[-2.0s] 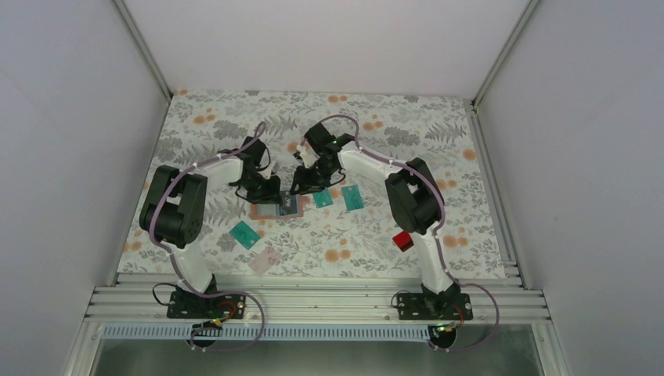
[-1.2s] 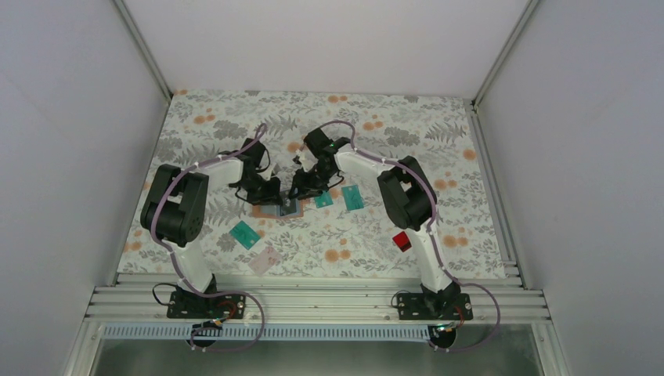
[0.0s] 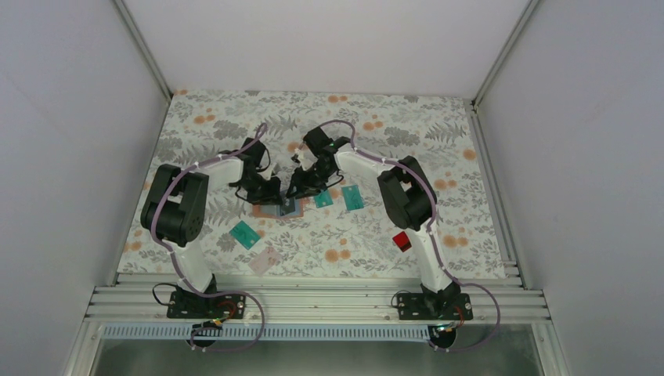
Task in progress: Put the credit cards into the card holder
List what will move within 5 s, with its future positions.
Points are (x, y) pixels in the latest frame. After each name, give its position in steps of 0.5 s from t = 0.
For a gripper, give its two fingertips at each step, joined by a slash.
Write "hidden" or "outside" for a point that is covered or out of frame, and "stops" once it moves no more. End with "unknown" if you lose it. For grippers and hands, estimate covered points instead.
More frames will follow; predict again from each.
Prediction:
black credit card: (288, 204) (268, 205) stops
teal credit card: (353, 197) (353, 197) (353, 197) (353, 197) (353, 197) (353, 197) (353, 197) (341, 210) hidden hidden (323, 226)
robot's left gripper: (281, 203)/(282, 203) (277, 190)/(277, 190) (260, 189)/(261, 189) (262, 194)/(263, 194) (290, 199)/(292, 199) (310, 193)/(314, 193) (309, 192)/(313, 192) (301, 204)/(305, 204) (301, 211)/(305, 211) (293, 219)/(298, 220) (257, 255)/(271, 251)
robot's right gripper: (288, 197)/(295, 197) (278, 191)/(285, 192) (260, 199)/(268, 201) (260, 190)/(270, 191) (321, 182)/(334, 183) (345, 193)/(366, 192) (342, 200)/(362, 196) (336, 222)/(347, 217) (313, 270)/(322, 262) (313, 256)/(325, 251) (272, 235)/(281, 232)

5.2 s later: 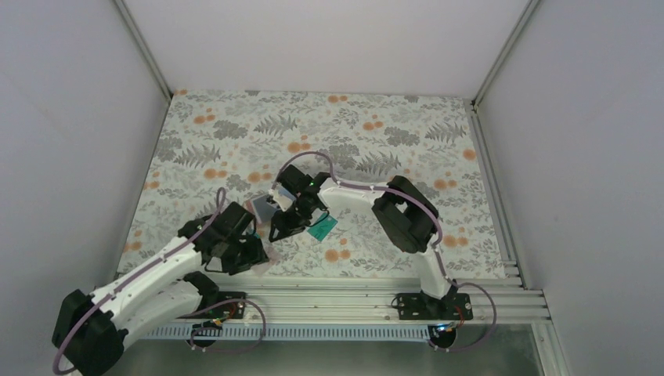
pale pink credit card: (265, 260) (264, 259) (261, 261) (258, 261) (270, 247) (298, 214) (326, 182) (328, 175) (327, 151) (316, 121) (309, 112)
robot's left gripper: (250, 267)/(267, 260) (247, 283)/(263, 270) (250, 278)/(262, 265) (254, 267)/(259, 261) (253, 252)/(253, 251) (283, 199)/(283, 198) (319, 183)/(320, 183) (326, 179)/(326, 180) (315, 150)/(325, 153) (304, 130)/(312, 124) (307, 114)/(308, 112)
robot's right gripper: (271, 239)/(279, 237) (271, 252)/(277, 250) (268, 259)/(273, 256) (267, 255)/(272, 253) (268, 249)/(274, 247) (303, 178)/(317, 175) (327, 175)/(333, 176) (332, 181)/(332, 181) (329, 156)/(329, 156) (317, 121)/(317, 122) (310, 117)/(310, 117)

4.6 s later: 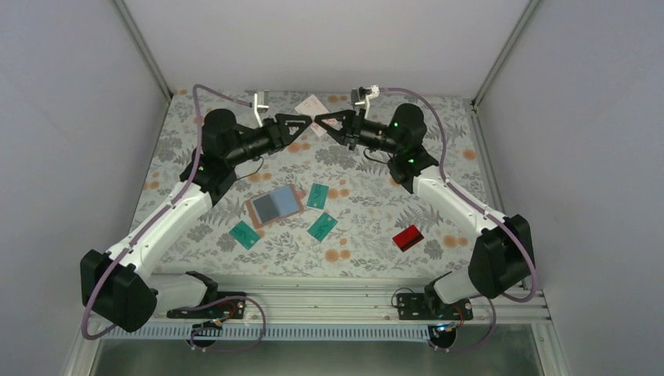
pale pink credit card: (313, 114) (309, 111) (308, 108) (302, 113) (276, 156) (266, 180) (269, 188) (269, 194) (267, 199) (265, 200) (269, 204)
robot's left gripper: (304, 125)/(310, 120) (308, 111)/(308, 111) (300, 110)/(302, 108) (303, 110)/(303, 109) (267, 150)/(267, 150) (264, 181)/(264, 180) (267, 188)/(268, 187) (268, 194)/(269, 194) (267, 200)/(267, 200) (263, 198)/(263, 198) (268, 205)/(269, 204)
robot's right gripper: (316, 119)/(316, 119) (310, 115)/(310, 116) (309, 112)/(309, 112) (307, 110)/(306, 111) (296, 123)/(305, 129) (300, 191)/(316, 187) (299, 189)/(310, 185) (305, 195)/(306, 194) (303, 201)/(304, 200) stops

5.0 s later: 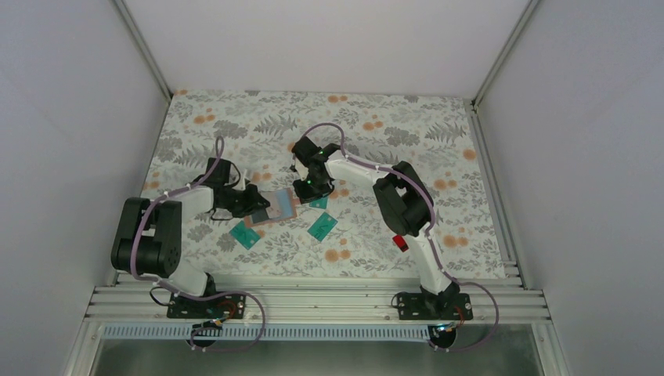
robot's left gripper: (269, 205)/(269, 204) (270, 207)/(270, 206) (272, 205)/(272, 205) (274, 205)/(274, 204) (276, 206)/(277, 205) (277, 206)/(278, 206) (276, 208)/(280, 204) (262, 212)/(278, 204) (253, 206)/(270, 200) (261, 209)/(263, 208) (263, 214)/(264, 214)
robot's right gripper: (302, 202)/(303, 202) (301, 202)/(303, 202) (301, 202)/(302, 202) (301, 202)/(302, 202) (301, 202)/(302, 202) (301, 202)/(302, 202) (301, 202)/(302, 202) (297, 205)/(302, 203) (291, 203)/(303, 199) (277, 201)/(289, 199) (274, 208)/(285, 208)

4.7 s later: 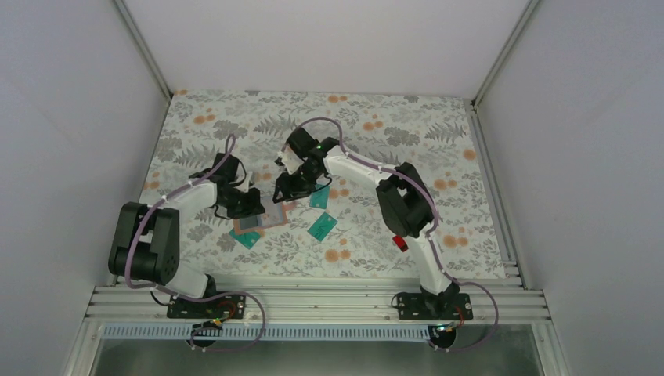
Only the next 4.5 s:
robot's left gripper: (263, 211)/(264, 211) (263, 214)/(263, 214) (263, 216)/(264, 215) (264, 215)/(264, 215) (270, 213)/(270, 213) (271, 208)/(271, 208) (261, 204)/(262, 204) (250, 204)/(250, 204) (245, 205)/(246, 204) (274, 214)/(278, 214)
robot's right gripper: (275, 201)/(285, 200) (274, 211)/(284, 210) (271, 208)/(280, 208) (270, 210)/(279, 210) (270, 208)/(278, 208) (269, 206)/(277, 206) (265, 206)/(274, 207) (252, 212)/(263, 212) (245, 217)/(256, 216) (303, 198)/(315, 196)

